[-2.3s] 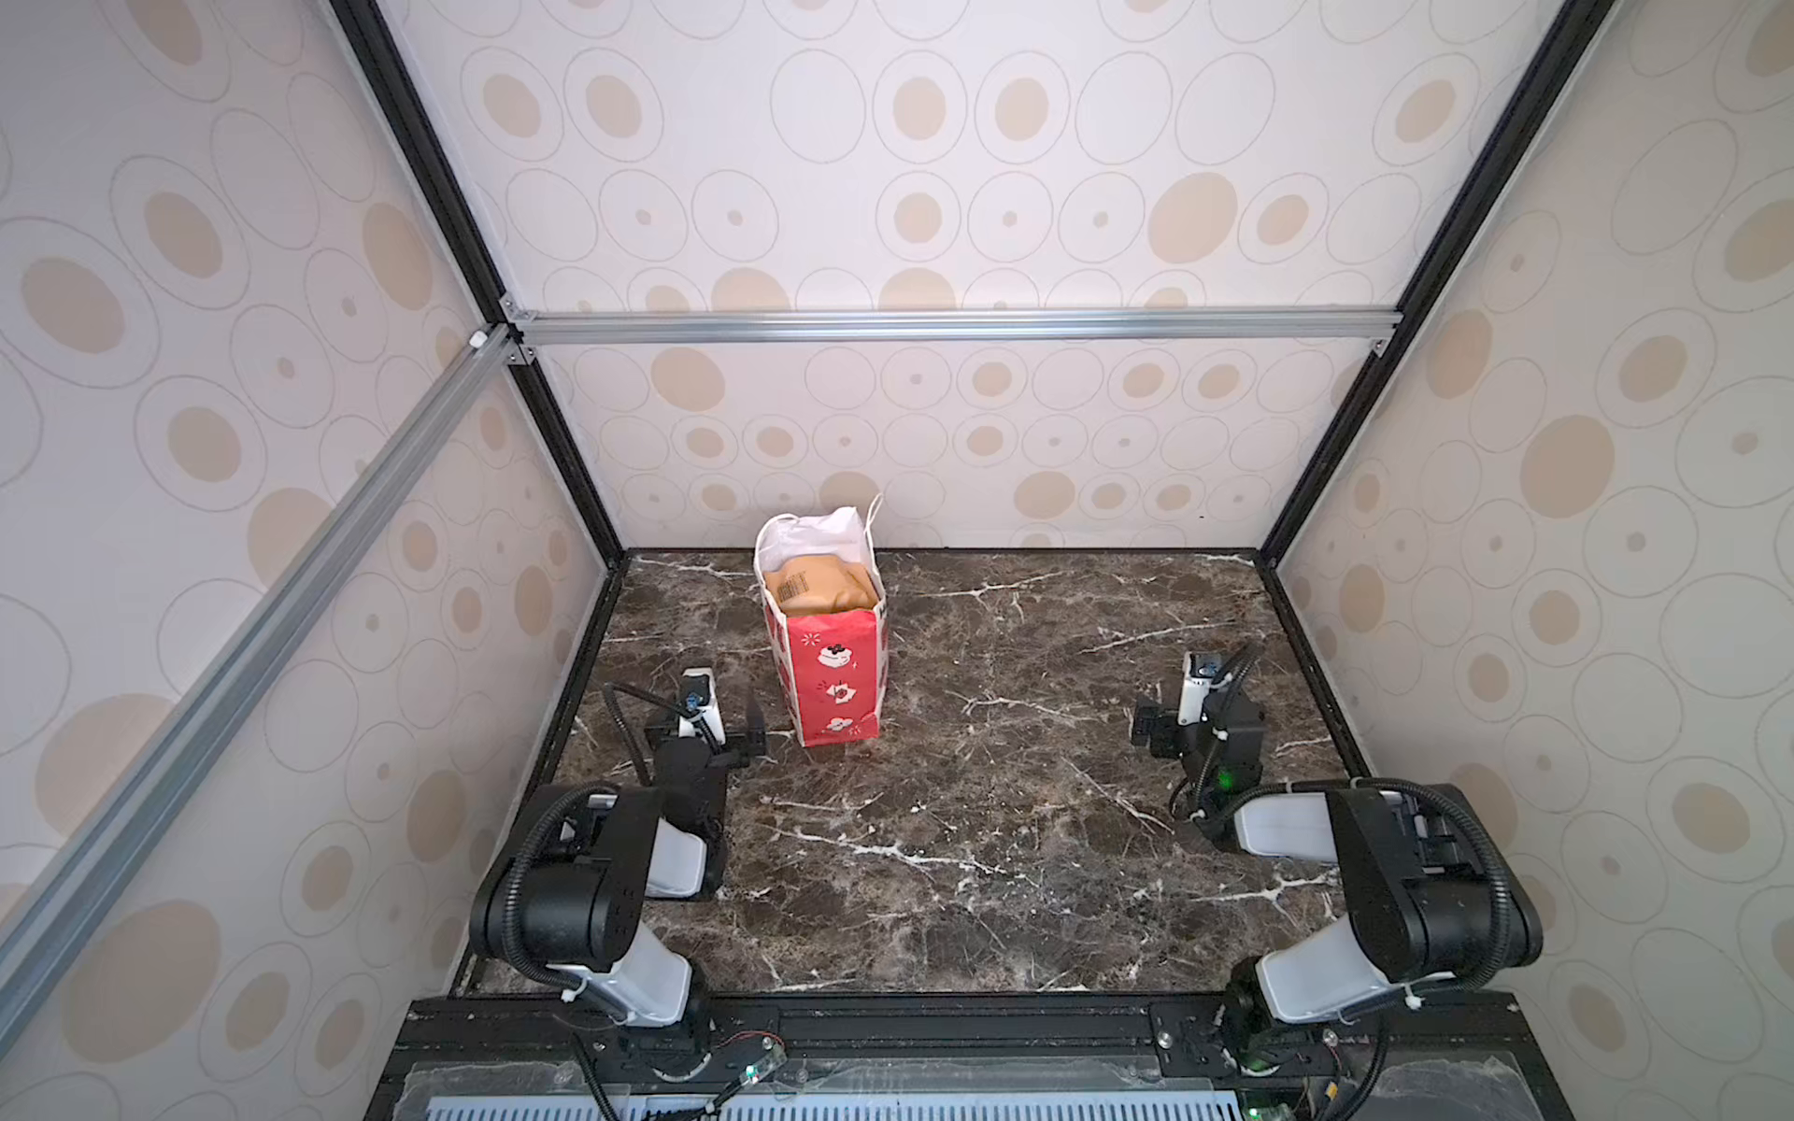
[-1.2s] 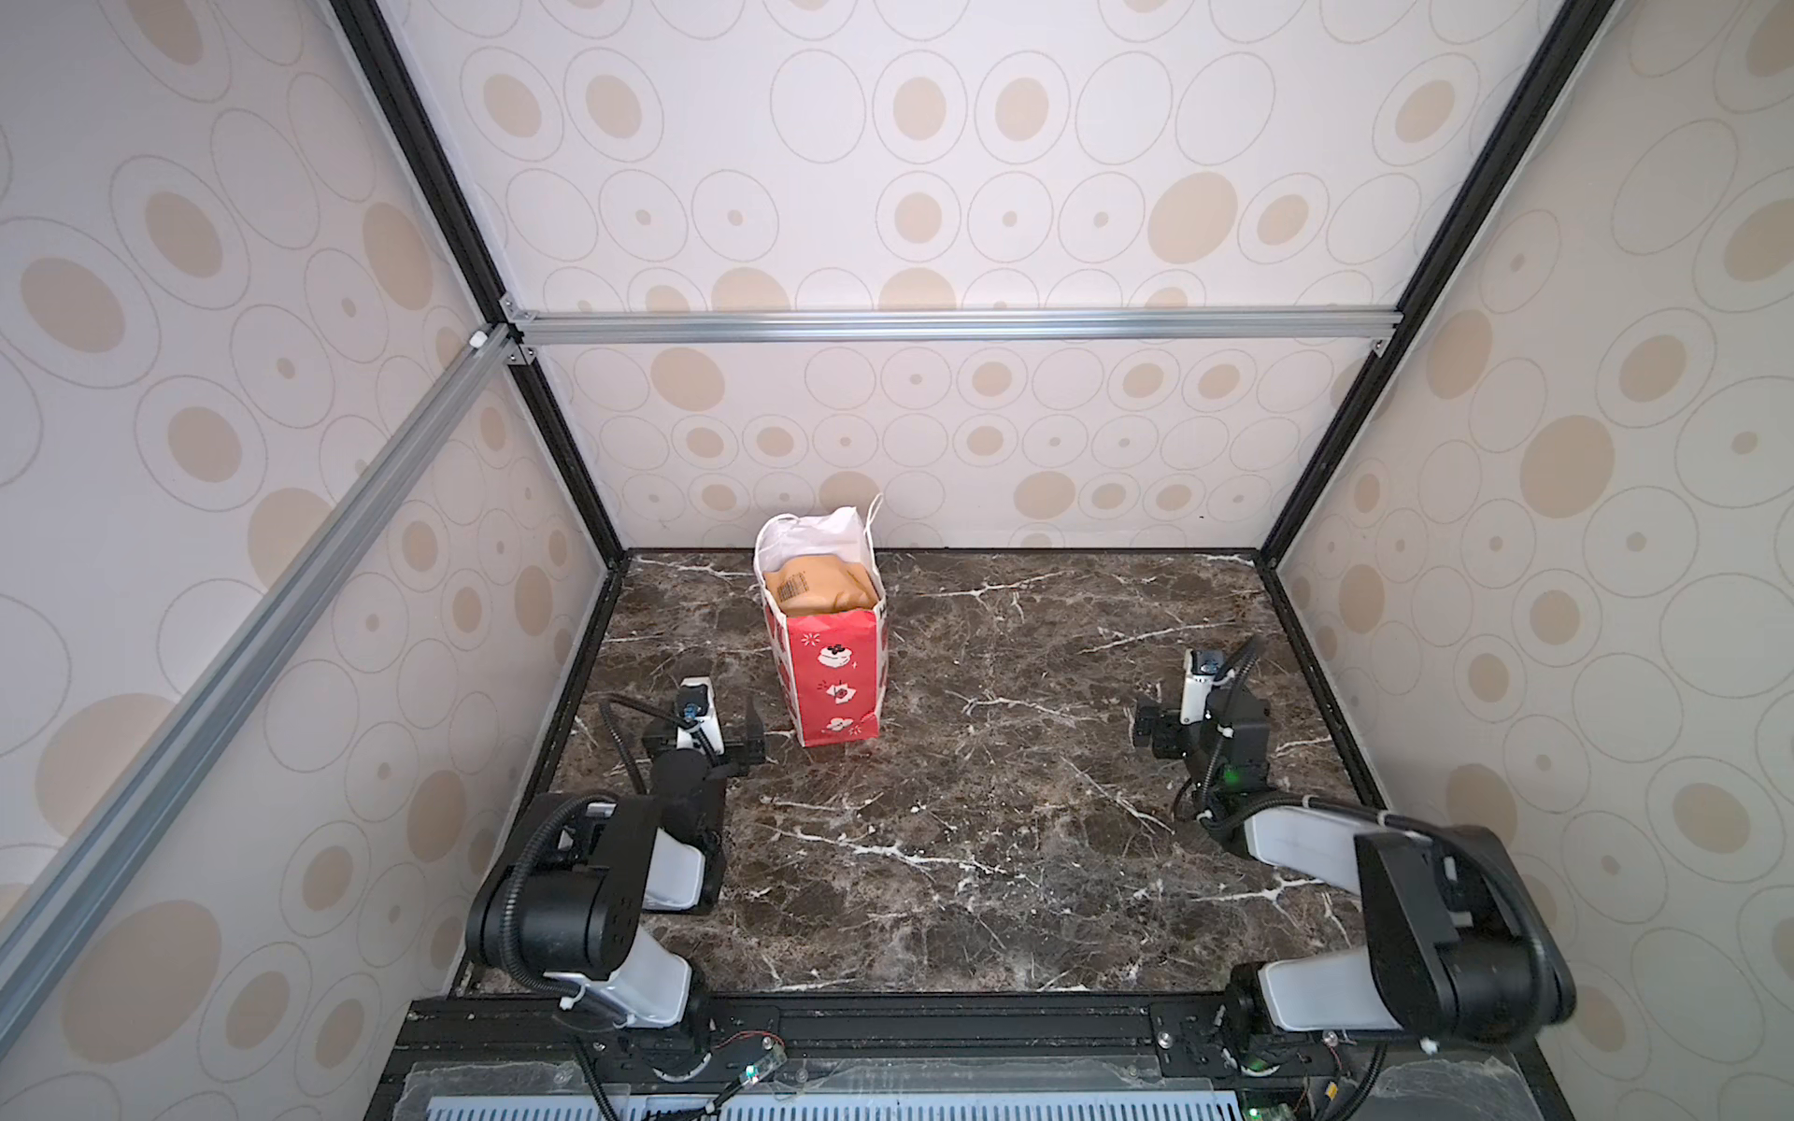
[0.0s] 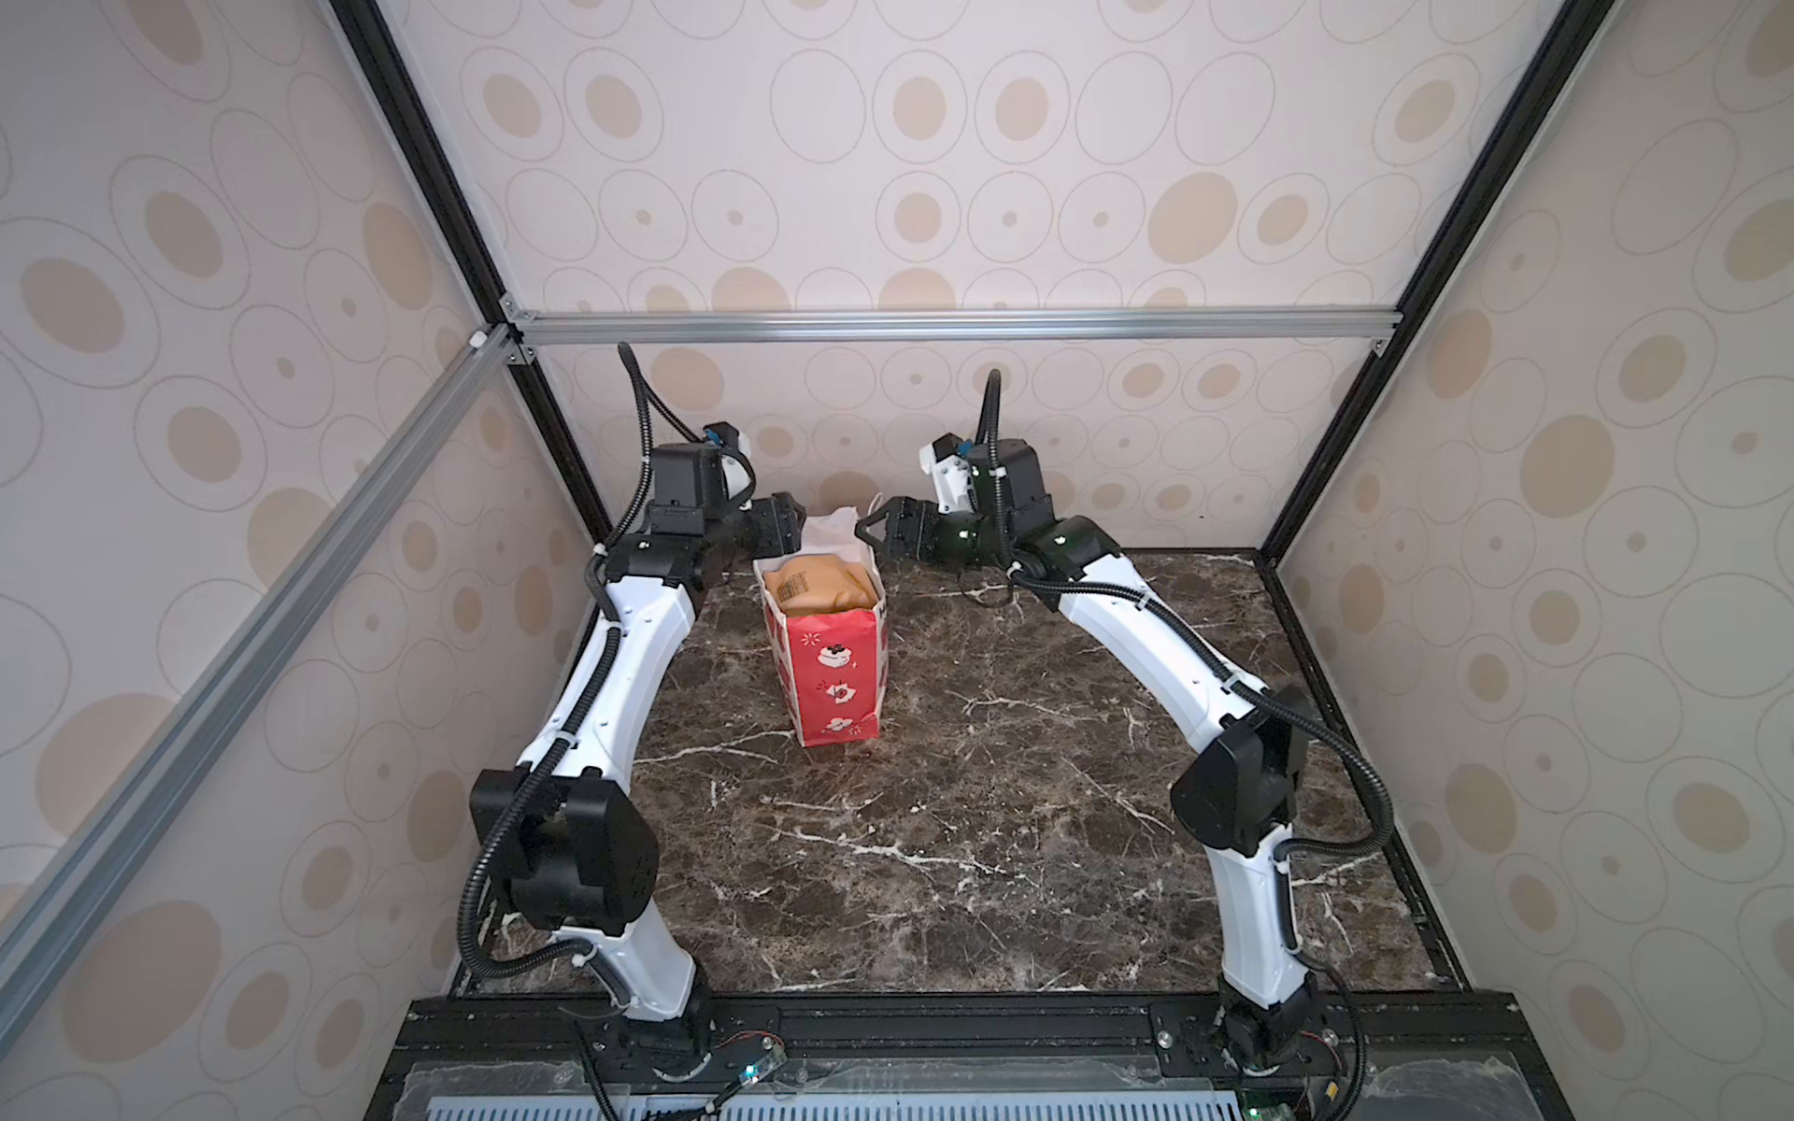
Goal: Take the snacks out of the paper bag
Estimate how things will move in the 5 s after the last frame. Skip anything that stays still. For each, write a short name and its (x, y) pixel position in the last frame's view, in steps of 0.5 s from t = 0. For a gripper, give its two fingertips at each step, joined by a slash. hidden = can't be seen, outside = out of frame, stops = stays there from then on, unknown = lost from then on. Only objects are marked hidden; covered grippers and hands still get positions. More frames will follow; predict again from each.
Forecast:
red paper bag: (824, 631) (830, 635) (889, 692) (961, 757) stops
orange-brown snack packet: (821, 586) (827, 590) (889, 639) (959, 720) stops
robot's left gripper: (756, 518)/(806, 513) (771, 532)/(774, 532) (828, 556)/(830, 556) (858, 643)/(870, 642) (805, 637)/(863, 644) (807, 634)/(868, 706) (817, 670)/(871, 745) stops
robot's right gripper: (856, 530)/(897, 544) (853, 518)/(855, 519) (949, 566)/(950, 566) (1028, 634)/(1044, 642) (1071, 623)/(1110, 629) (970, 616)/(991, 611) (945, 678)/(973, 670) (923, 717)/(970, 707) (928, 722)/(949, 718) (944, 710)/(945, 709) (957, 666)/(958, 666)

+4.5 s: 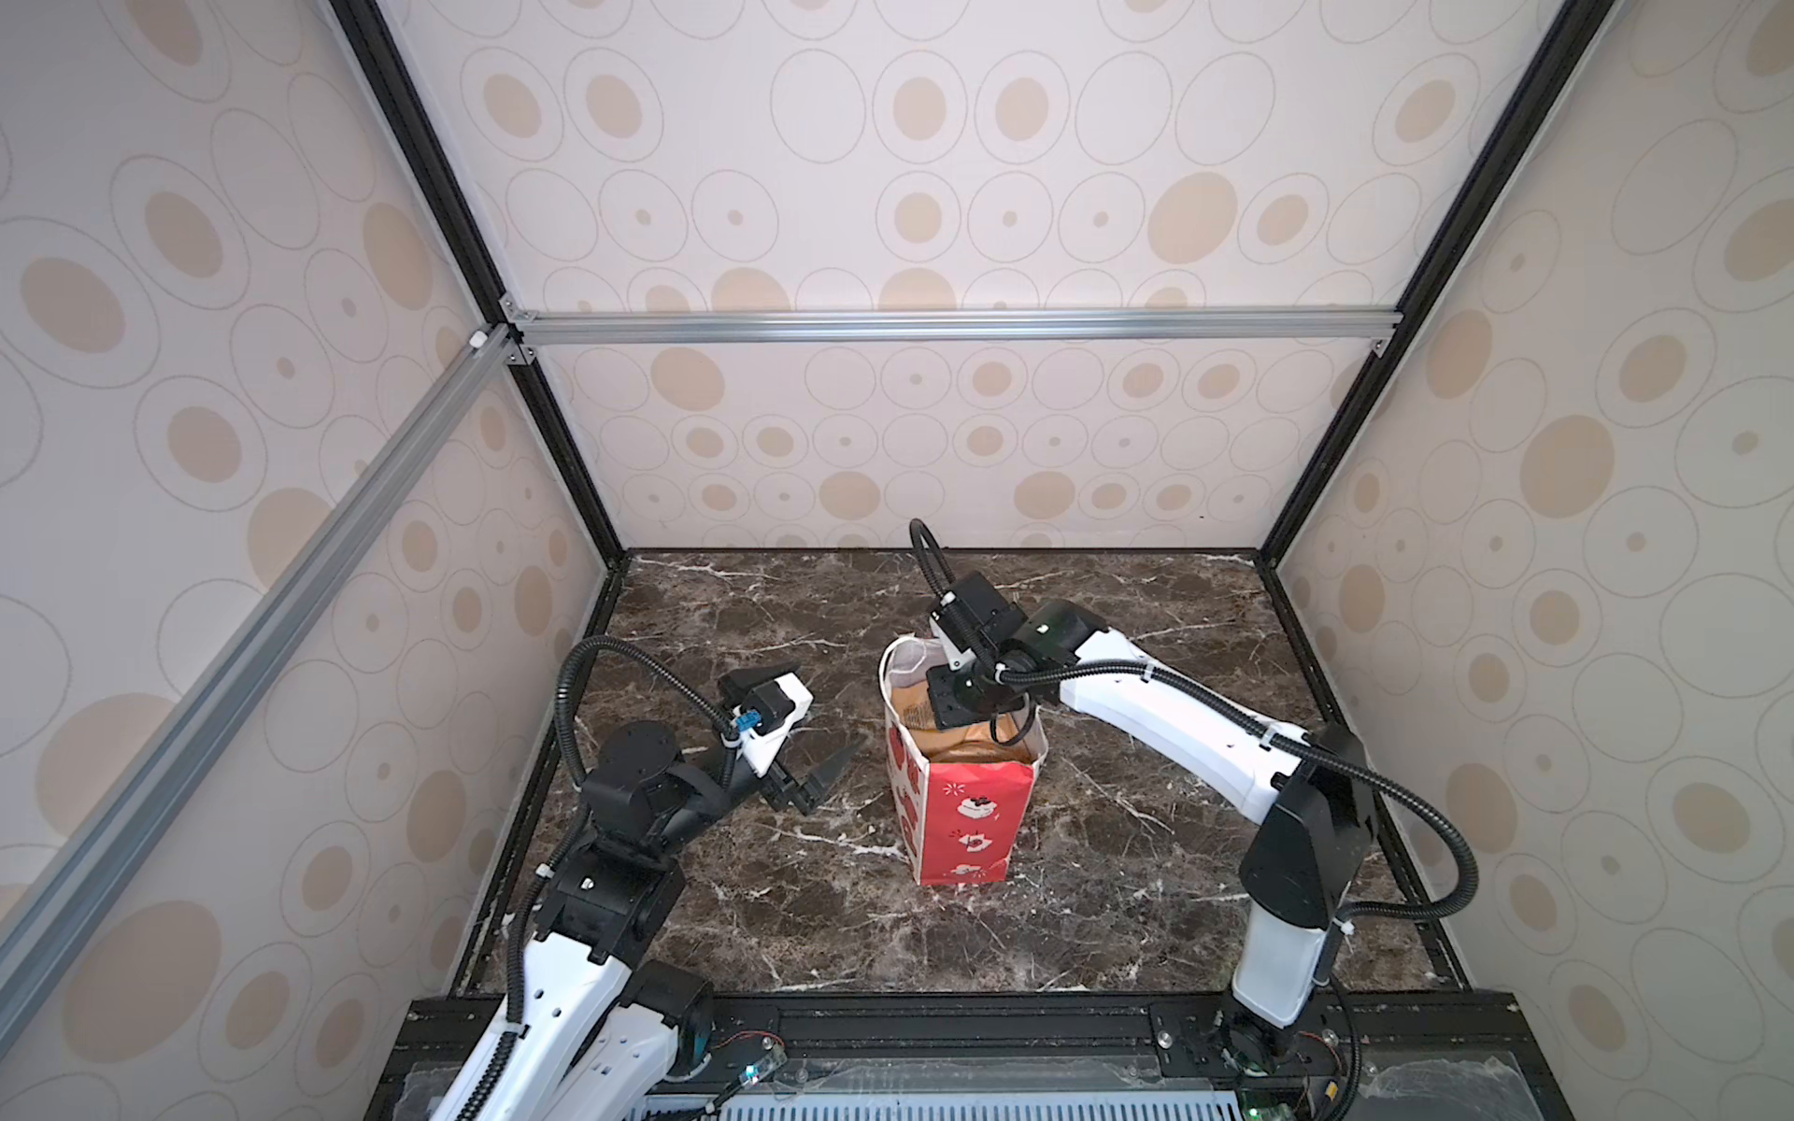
orange-brown snack packet: (959, 723) (959, 725) (959, 727) (961, 727) (968, 724) (979, 708) (987, 688) (1001, 632) (1110, 568) (1168, 635) (1138, 726)
robot's left gripper: (805, 667)/(863, 738) (804, 666)/(863, 738) (805, 666)/(864, 737) (806, 667)/(865, 737) (806, 666)/(864, 737) (813, 670)/(869, 743) (829, 680)/(879, 758) (827, 672)/(880, 747) (863, 640)/(917, 727) (1019, 709)/(1061, 814) (1014, 704)/(1061, 802)
robot's right gripper: (944, 710)/(945, 709) (957, 666)/(958, 666) (900, 729)/(969, 709) (915, 765)/(976, 743) (942, 739)/(955, 736) (954, 707)/(962, 705) (956, 669)/(961, 667) (972, 606)/(976, 606) (1053, 524)/(1057, 524) (1189, 590)/(1193, 591) (1110, 716)/(1112, 716)

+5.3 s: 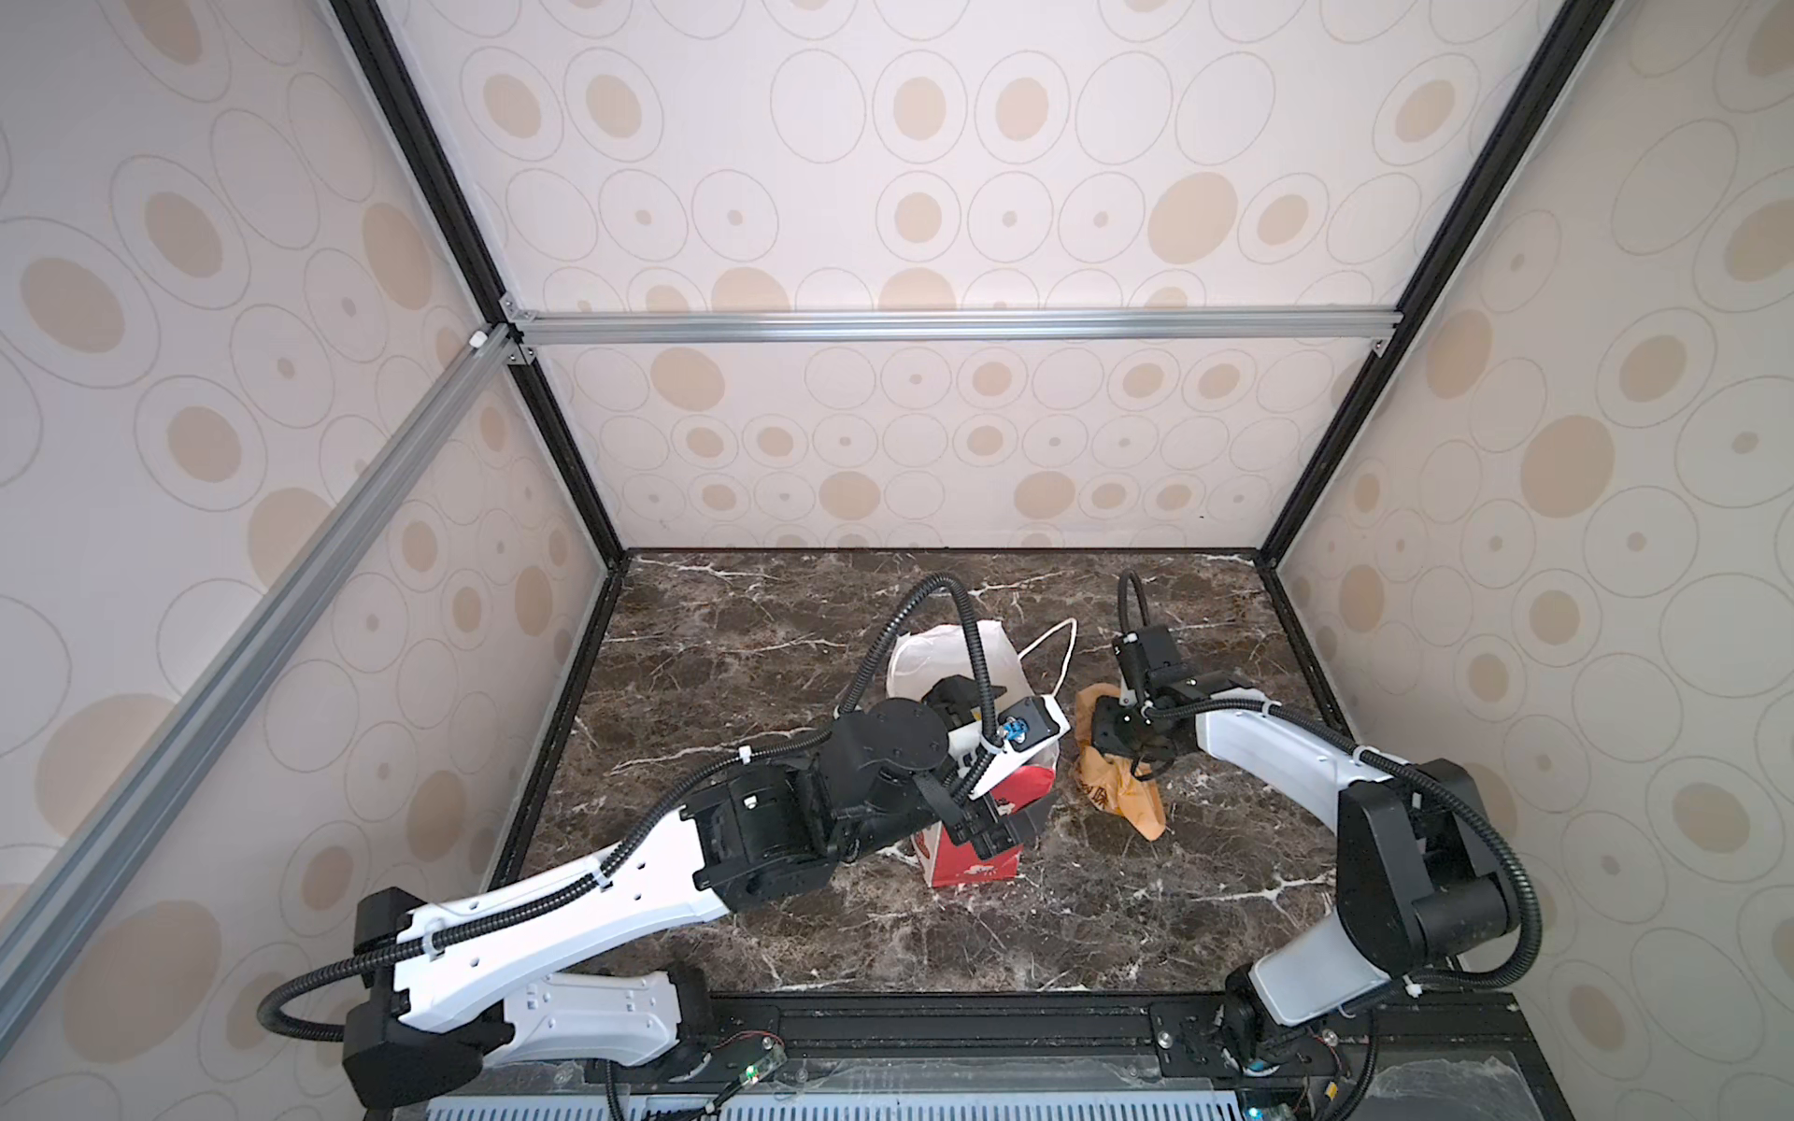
green candy packet: hidden hidden hidden (975, 748) (975, 748) hidden hidden hidden hidden (990, 733) (991, 703)
robot's left gripper: (1006, 697)/(1057, 792) (1012, 699)/(1062, 792) (981, 656)/(1048, 736) (841, 606)/(926, 645) (893, 638)/(912, 646) (887, 660)/(890, 661) stops
robot's right gripper: (1098, 738)/(1118, 742) (1096, 691)/(1154, 706) (1080, 568)/(1133, 577) (945, 640)/(998, 622) (945, 711)/(990, 695) (940, 727)/(977, 713) (934, 769)/(981, 752) (942, 783)/(972, 772) (955, 768)/(966, 765) (962, 720)/(972, 716) (963, 677)/(975, 674)

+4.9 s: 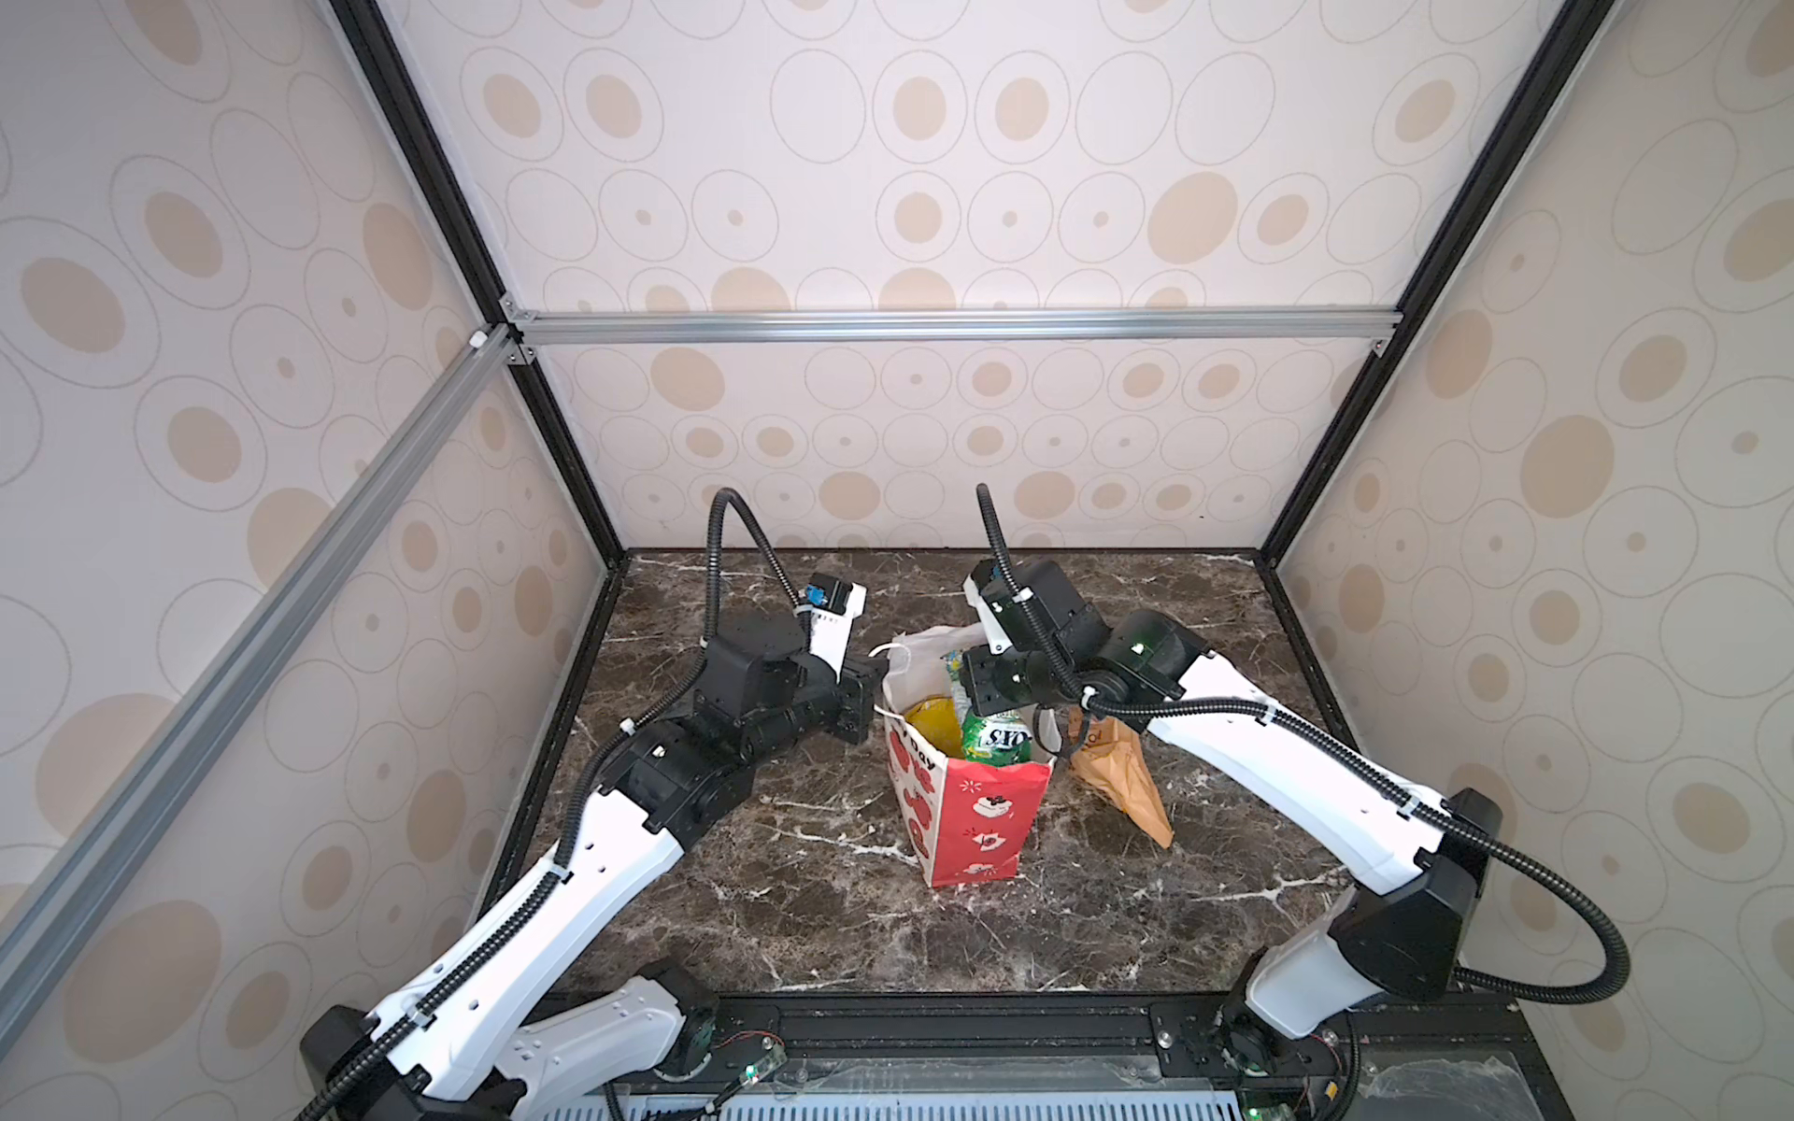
green candy packet: (992, 709) (985, 665) (1048, 552) (1219, 597) (1197, 754) (1167, 777) (1152, 776) stops
robot's left gripper: (880, 662)/(886, 664) (871, 651)/(914, 675) (947, 666)/(993, 731) (1027, 704)/(1074, 795) (1032, 715)/(1078, 808) (1021, 706)/(1071, 793) (1006, 678)/(1065, 762) (903, 615)/(983, 667) (854, 619)/(902, 636) (884, 663)/(894, 668) (874, 674)/(876, 675)
robot's right gripper: (963, 678)/(975, 676) (962, 642)/(973, 640) (1036, 512)/(1049, 512) (1215, 556)/(1227, 561) (1192, 718)/(1201, 725) (1150, 743)/(1170, 760) (1167, 672)/(1212, 708) (1111, 579)/(1164, 597) (935, 616)/(989, 604) (932, 677)/(987, 660) (928, 722)/(964, 709)

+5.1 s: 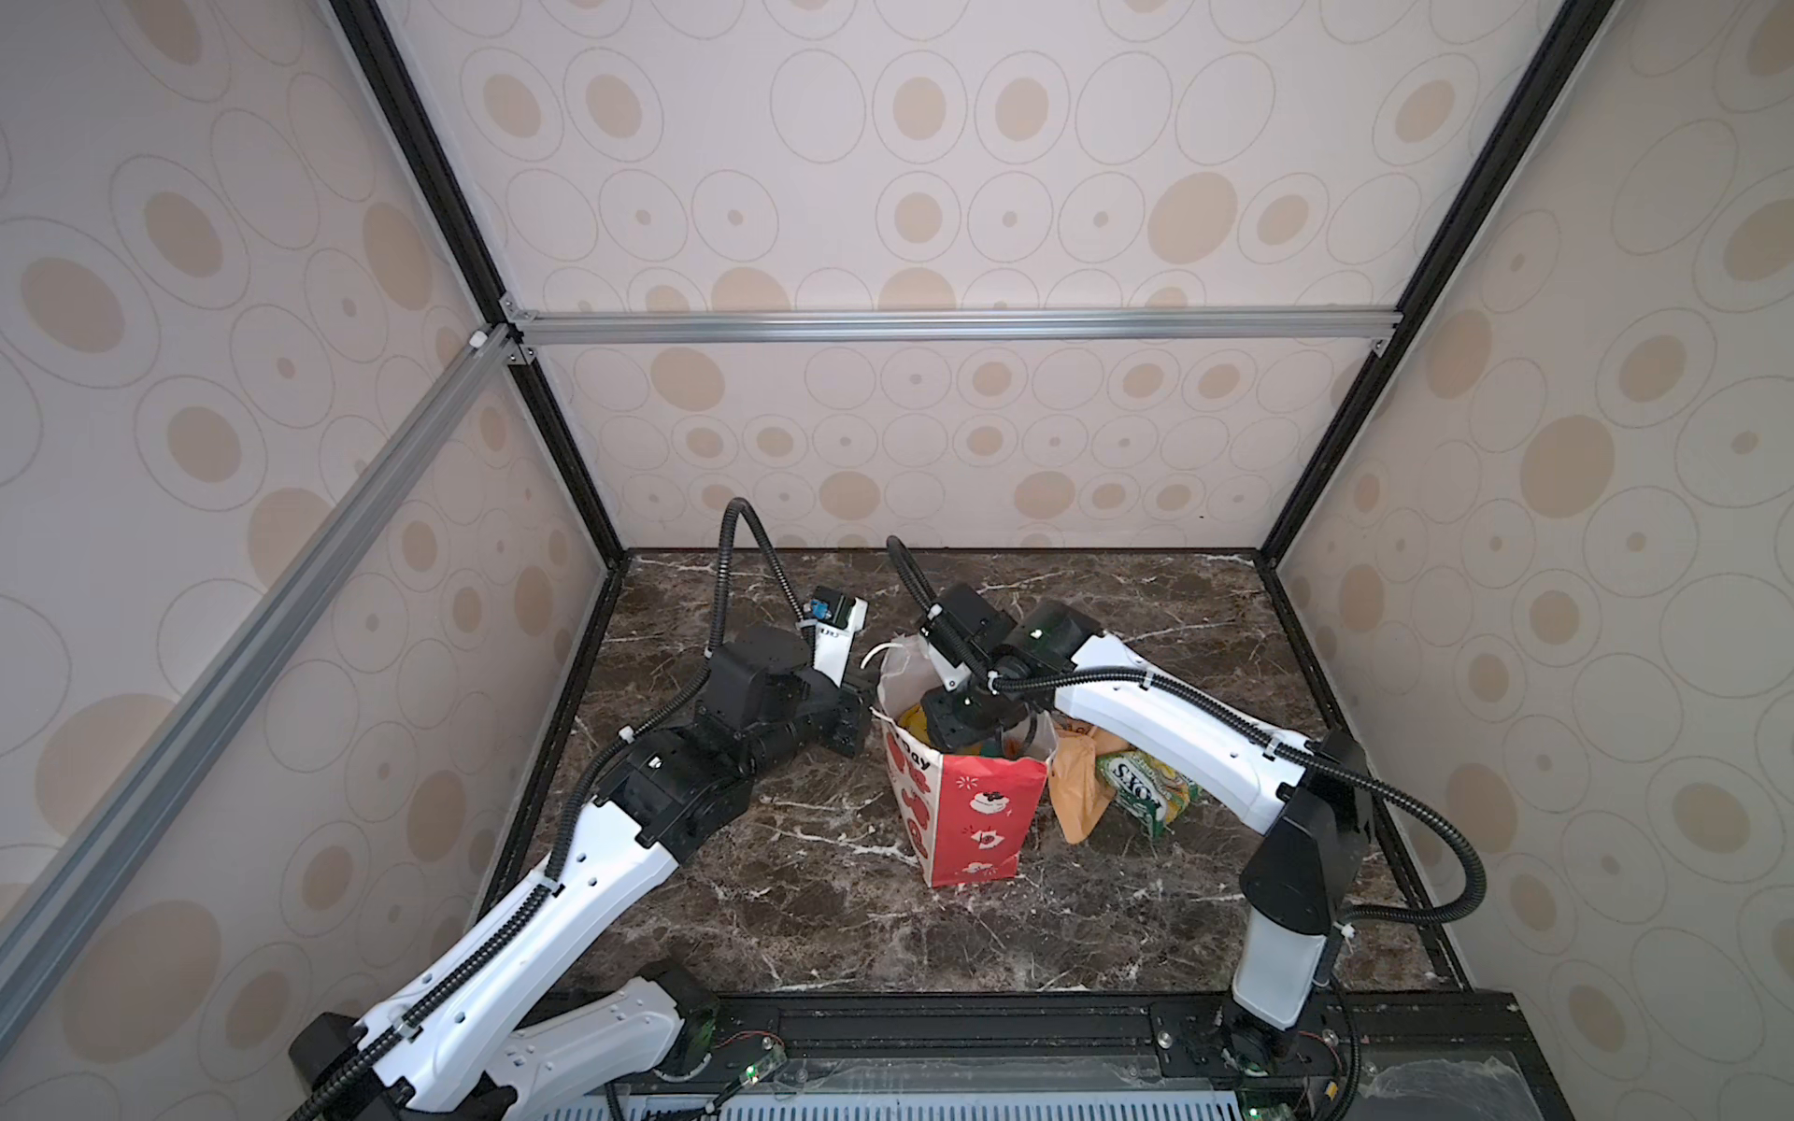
yellow snack packet: (936, 729) (935, 729) (932, 729) (931, 729) (937, 697) (947, 645) (956, 619) (1070, 542) (1206, 596) (1125, 759) (1108, 801)
robot's left gripper: (873, 674)/(875, 675) (871, 673)/(874, 674) (872, 673)/(875, 675) (873, 673)/(876, 674) (874, 673)/(876, 675) (874, 673)/(877, 674) (868, 669)/(885, 675) (888, 650)/(939, 688) (984, 700)/(1035, 777) stops
robot's right gripper: (931, 738)/(965, 726) (925, 761)/(967, 746) (920, 787)/(975, 768) (935, 787)/(956, 780) (943, 764)/(949, 762) (952, 694)/(958, 693) (962, 668)/(969, 666) (1061, 570)/(1067, 569) (1183, 639)/(1190, 641) (1114, 827)/(1120, 829) (1090, 845)/(1125, 856)

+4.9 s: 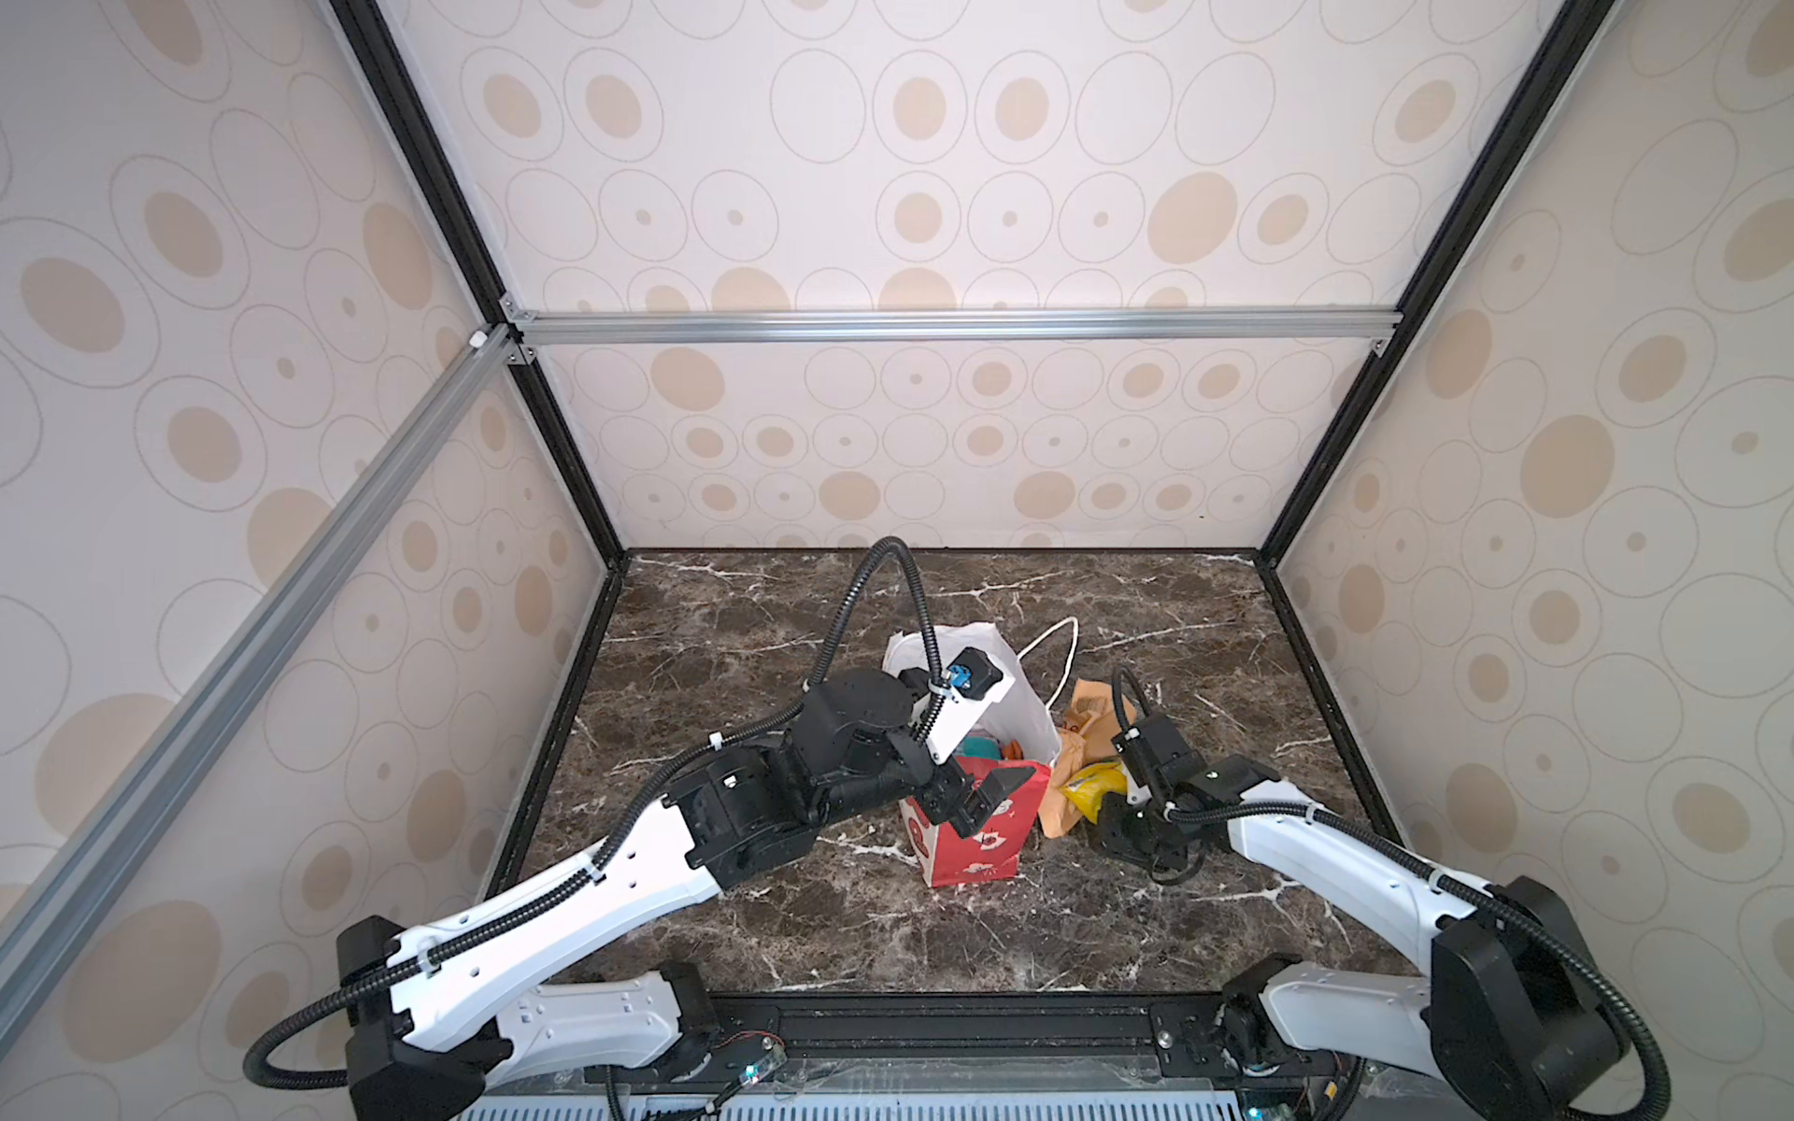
yellow snack packet: (1104, 790) (1121, 842) (1126, 856) stops
teal snack packet: (978, 751) (978, 751) (978, 751) (978, 751) (978, 751) (978, 751) hidden hidden hidden hidden (939, 695)
robot's left gripper: (973, 697)/(1031, 774) (977, 696)/(1034, 773) (947, 667)/(1015, 738) (853, 620)/(928, 650) (872, 639)/(892, 645) (874, 646)/(882, 649) stops
robot's right gripper: (1094, 845)/(1120, 854) (1091, 832)/(1147, 847) (1114, 699)/(1171, 713) (1018, 585)/(1067, 584) (933, 667)/(984, 650) (931, 710)/(973, 689) (944, 760)/(983, 734) (956, 788)/(998, 759) (949, 801)/(983, 785) (958, 790)/(966, 787) (961, 746)/(969, 743)

